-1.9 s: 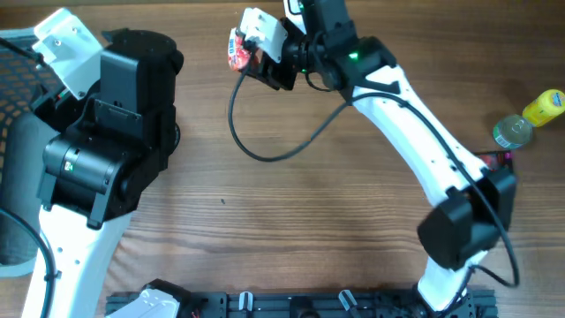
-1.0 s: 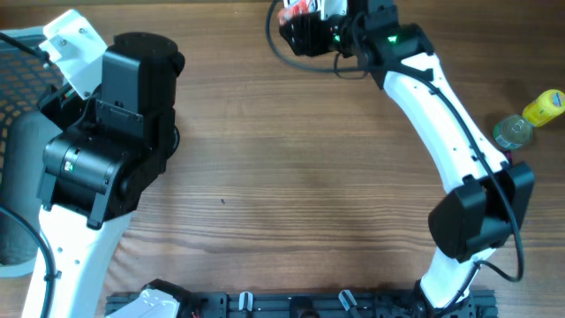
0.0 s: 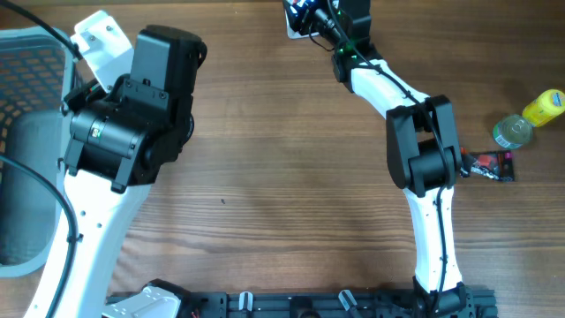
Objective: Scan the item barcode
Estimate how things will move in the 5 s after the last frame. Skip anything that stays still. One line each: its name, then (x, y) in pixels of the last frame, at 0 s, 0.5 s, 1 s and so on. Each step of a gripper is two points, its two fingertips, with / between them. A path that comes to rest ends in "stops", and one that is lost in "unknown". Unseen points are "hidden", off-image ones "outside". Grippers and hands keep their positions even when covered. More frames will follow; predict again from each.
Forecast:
robot's left gripper: (83, 89)/(137, 53) (84, 98)/(136, 59) stops
robot's right gripper: outside outside/(285, 0) outside outside/(279, 5) (291, 44)/(326, 47) (300, 44)/(331, 66) (287, 50)/(319, 69) (276, 52)/(311, 64) (283, 62)/(308, 70) (290, 67)/(303, 69) (285, 69)/(321, 69)

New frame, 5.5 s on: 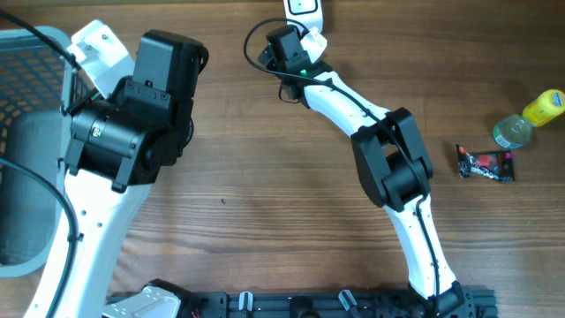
small red and white packet: hidden hidden hidden (314, 46) (314, 26) hidden hidden hidden hidden (474, 131) (473, 125)
robot's left gripper: (86, 99)/(138, 60) (88, 95)/(138, 56) (102, 91)/(151, 55) (102, 91)/(151, 55) (103, 91)/(152, 55) (106, 91)/(153, 54) (106, 91)/(154, 53) (109, 90)/(156, 53) (151, 90)/(201, 60) (174, 93)/(226, 67) (166, 94)/(225, 69)
robot's right gripper: (272, 50)/(300, 74) (284, 40)/(314, 61) (293, 53)/(309, 61) (303, 57)/(305, 58) (316, 43)/(319, 43) (308, 7)/(312, 6) (309, 3)/(313, 1) (327, 18)/(331, 17) (470, 67)/(475, 69) (466, 106)/(493, 120) (478, 74)/(523, 95)

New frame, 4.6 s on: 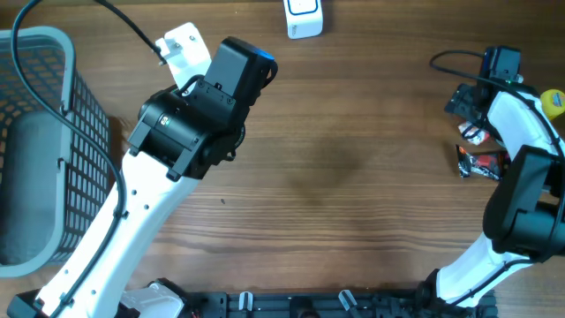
robot's left gripper: (176, 94)/(228, 68) (130, 113)/(198, 86) (86, 148)/(168, 136) (174, 197)/(238, 205) (196, 228)/(256, 243) (197, 229)/(256, 244) (197, 229)/(256, 244) (194, 191)/(258, 197) (182, 128)/(243, 104) (103, 60)/(162, 36) (112, 163)/(157, 149)
robot's right gripper: (461, 107)/(499, 127) (490, 62)/(548, 83) (481, 256)/(562, 249) (474, 255)/(555, 251) (465, 211)/(551, 200) (405, 160)/(454, 156) (403, 163)/(450, 160) stops

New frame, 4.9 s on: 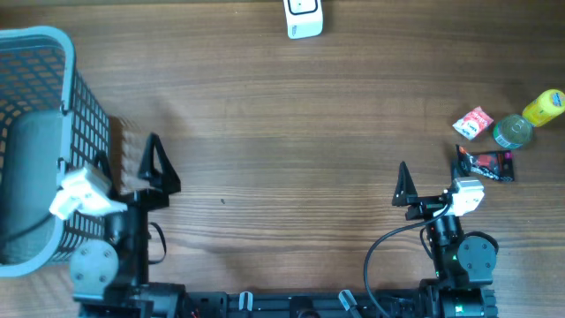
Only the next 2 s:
robot's left gripper: (105, 152)/(152, 137) (127, 167)/(171, 157) (140, 173)/(184, 165) stops

